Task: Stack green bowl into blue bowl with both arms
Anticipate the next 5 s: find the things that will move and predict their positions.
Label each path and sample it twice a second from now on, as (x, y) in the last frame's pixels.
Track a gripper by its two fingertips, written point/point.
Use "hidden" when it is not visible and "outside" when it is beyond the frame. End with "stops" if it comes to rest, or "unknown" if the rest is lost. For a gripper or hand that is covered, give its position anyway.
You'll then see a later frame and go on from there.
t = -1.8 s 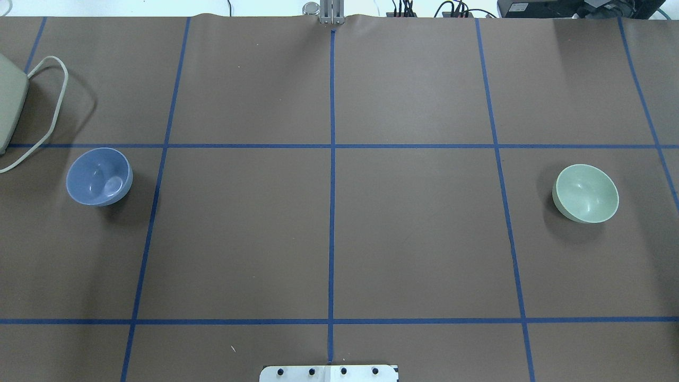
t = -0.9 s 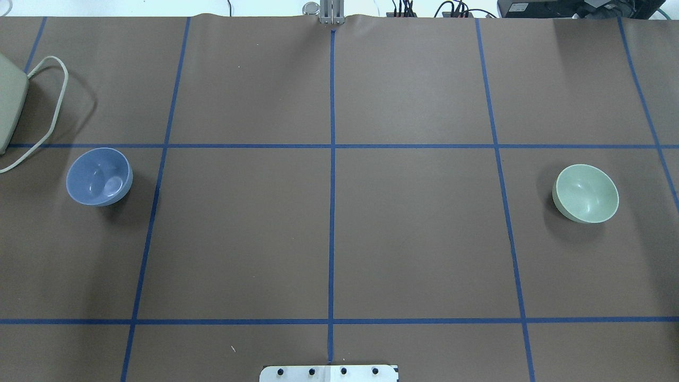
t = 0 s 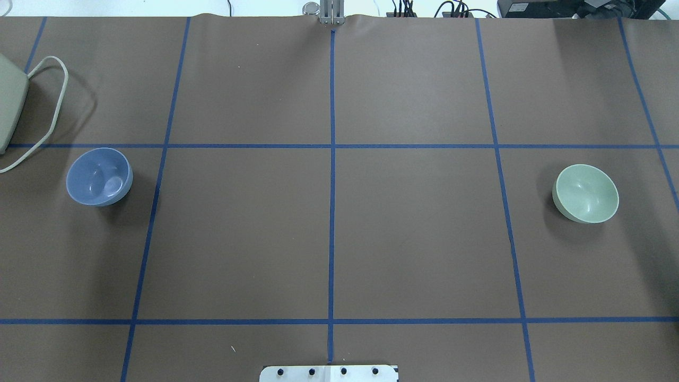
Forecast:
blue bowl: (100, 177) (100, 177) (100, 177) (104, 176) (128, 163) (196, 161) (294, 191) (338, 211) stops
robot's left gripper: outside outside/(22, 134) (48, 159)/(83, 164) (73, 169)/(84, 170) (95, 161)/(96, 161) (167, 141)/(169, 142) (265, 189)/(267, 189) (307, 208)/(308, 208) (307, 209)/(309, 209) (302, 207)/(312, 207) (270, 190)/(311, 191)
robot's right gripper: outside (676, 135)/outside (672, 137)/outside stops

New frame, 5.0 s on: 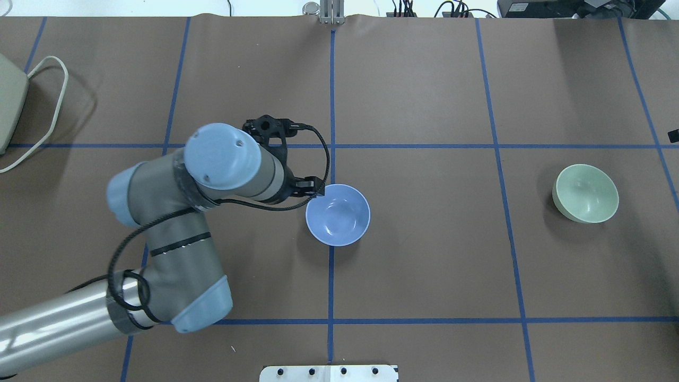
green bowl: (585, 193) (585, 193) (585, 193) (585, 193) (585, 193) (585, 193) (584, 193) (582, 193) (557, 173) (461, 169) (358, 168)
robot's left gripper: (272, 191)/(313, 192) (150, 141)/(195, 150) outside outside outside outside outside outside outside stops
robot's right gripper: (672, 137)/outside (667, 139)/outside (652, 142)/outside (642, 148)/outside (615, 168)/(655, 163) (603, 182)/(635, 176) (602, 188)/(615, 185) (605, 187)/(607, 187) (583, 170)/(585, 170) (467, 139)/(469, 139) (377, 166)/(379, 166)

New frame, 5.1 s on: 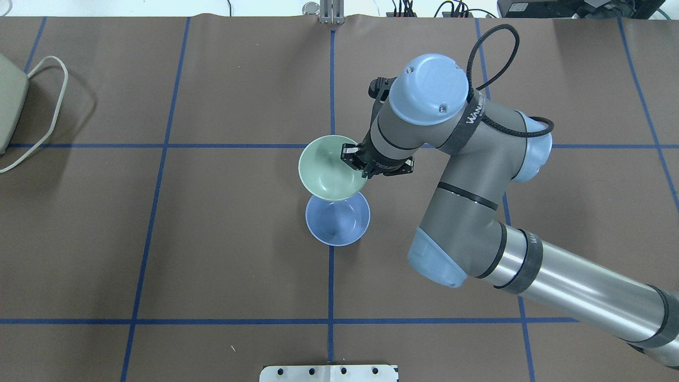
green bowl: (333, 168) (335, 188) (337, 201) (336, 208) stops
robot's right gripper: (367, 172)/(369, 173) (361, 194)/(363, 194) (368, 204)/(370, 204) (366, 212)/(368, 212) (367, 216)/(369, 216) (367, 216)/(369, 216) (365, 211)/(367, 211) (366, 211)/(370, 212) (358, 199)/(382, 202) (410, 137)/(453, 139) (545, 110)/(587, 103)

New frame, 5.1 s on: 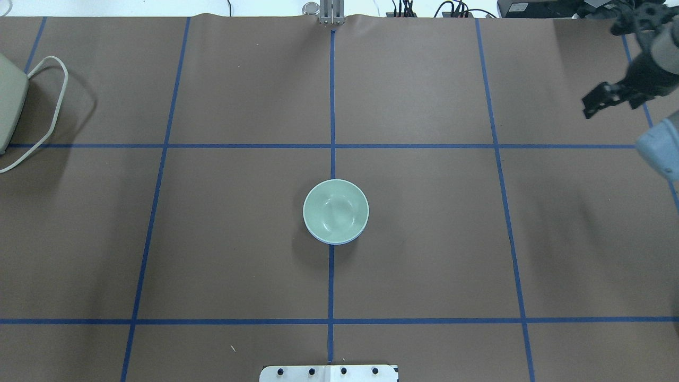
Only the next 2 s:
robot's right gripper: (587, 115)/(630, 106) outside outside stops

